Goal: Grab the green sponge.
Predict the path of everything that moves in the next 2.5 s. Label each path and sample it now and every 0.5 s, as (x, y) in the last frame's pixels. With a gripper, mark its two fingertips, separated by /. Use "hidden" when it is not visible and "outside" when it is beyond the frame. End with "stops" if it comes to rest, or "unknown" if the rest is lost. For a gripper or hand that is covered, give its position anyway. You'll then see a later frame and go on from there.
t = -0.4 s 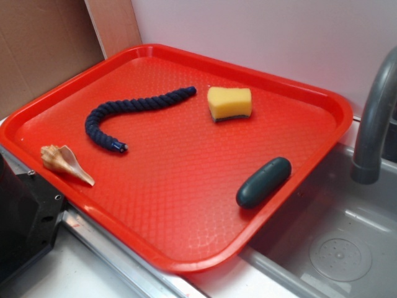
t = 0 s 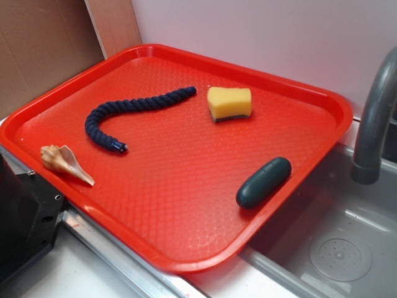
yellow and green sponge: (230, 104) (230, 104) (230, 104) (228, 106) (181, 73) (134, 40)
robot's right gripper: outside (134, 49)/(163, 72) (208, 68)/(227, 91) (225, 95)/(236, 117) (195, 84)/(203, 97) (115, 39)/(132, 46)

